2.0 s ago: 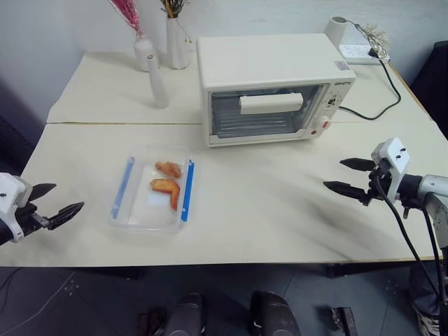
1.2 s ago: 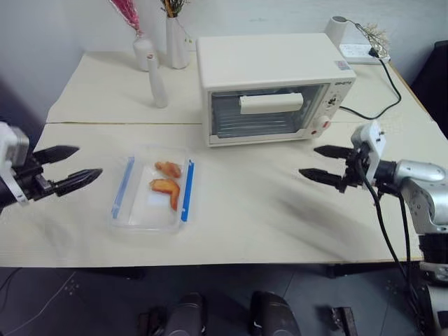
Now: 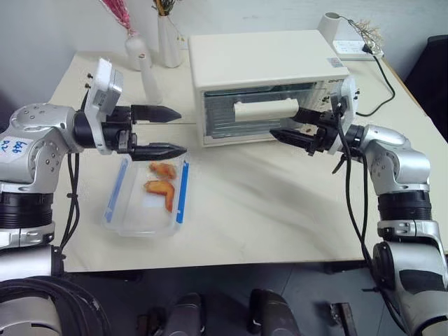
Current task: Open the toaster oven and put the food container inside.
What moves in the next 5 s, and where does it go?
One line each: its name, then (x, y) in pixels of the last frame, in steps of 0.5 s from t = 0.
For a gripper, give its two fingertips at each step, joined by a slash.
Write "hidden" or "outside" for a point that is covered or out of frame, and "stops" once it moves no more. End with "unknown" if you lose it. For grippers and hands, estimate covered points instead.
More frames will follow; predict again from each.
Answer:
glass toaster oven door with white handle: (258, 114) (259, 126) (261, 129) (270, 151) (268, 165) stops
clear food container with blue clips: (147, 192) (144, 192) (146, 192) (157, 187) (157, 187) (154, 188) (154, 188) (159, 187) (156, 186) (156, 183) (167, 189)
bent chicken wing: (162, 192) (160, 192) (161, 192) (171, 188) (171, 188) (169, 188) (169, 188) (174, 188) (171, 188) (170, 185) (181, 188)
small chicken drumette: (163, 170) (160, 171) (162, 170) (173, 167) (173, 167) (169, 168) (169, 168) (174, 168) (172, 168) (173, 165) (193, 167)
left gripper: (181, 116)/(187, 150) (212, 98)/(216, 111) (225, 114)/(230, 118) (237, 153)/(242, 158) (240, 172)/(244, 176) (197, 144)/(199, 163) (146, 186)/(167, 217) (130, 225)/(159, 222) (158, 211)/(164, 210) (155, 206)/(161, 200) (143, 215)/(147, 214)
right gripper: (286, 113)/(270, 131) (286, 128)/(269, 147) (291, 132)/(274, 150) (330, 158)/(316, 182) (335, 157)/(321, 184) (320, 150)/(312, 184) (298, 155)/(298, 191) (281, 158)/(285, 192) (284, 160)/(287, 196) (290, 160)/(291, 197) (288, 159)/(288, 195)

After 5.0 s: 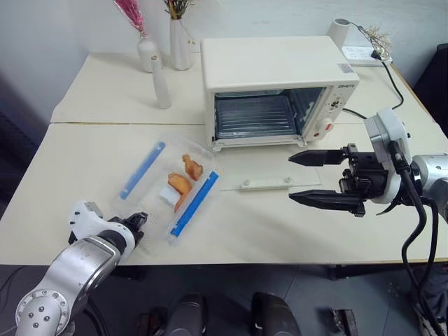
clear food container with blue clips: (167, 189) (153, 183) (234, 149) (258, 154) (275, 165) (269, 165) (267, 165) (266, 165) (260, 153) (260, 146) (258, 141)
bent chicken wing: (181, 188) (142, 194) (200, 153) (226, 152) (243, 155) (241, 155) (239, 155) (238, 155) (234, 150) (231, 144) (229, 141)
small chicken drumette: (193, 167) (163, 201) (205, 171) (230, 168) (246, 170) (243, 171) (241, 170) (240, 170) (239, 164) (237, 158) (235, 155)
left gripper: (143, 215)/(147, 214) (120, 194)/(121, 191) (189, 150)/(190, 148) (218, 148)/(219, 146) (239, 139)/(240, 136) (244, 112)/(245, 108) (202, 139)/(204, 137) (210, 194)/(211, 196) (226, 186)/(227, 188) (226, 176)/(228, 178) (230, 170)/(232, 173)
right gripper: (288, 159)/(288, 195) (298, 155)/(295, 191) (311, 158)/(305, 191) (337, 158)/(325, 188) (353, 157)/(337, 184) (351, 155)/(335, 183) (316, 187)/(313, 200) (283, 226)/(282, 229) (289, 181)/(288, 183) (287, 174)/(286, 176) (283, 174)/(282, 176)

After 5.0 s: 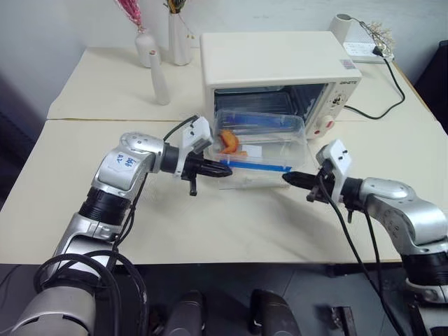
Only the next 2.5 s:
clear food container with blue clips: (258, 141) (258, 124) (257, 107) (257, 108) (261, 109) (262, 109)
bent chicken wing: (229, 141) (231, 123) (232, 104) (230, 107) (233, 109) (234, 109)
small chicken drumette: (235, 155) (237, 135) (239, 115) (239, 117) (242, 118) (243, 119)
left gripper: (230, 170)/(232, 173) (231, 148)/(233, 151) (232, 126)/(233, 129) (212, 133)/(212, 148) (186, 134)/(187, 164) (176, 133)/(178, 169)
right gripper: (283, 174)/(282, 176) (277, 152)/(275, 154) (270, 130)/(269, 132) (283, 152)/(282, 154) (299, 179)/(298, 181) (304, 188)/(302, 190)

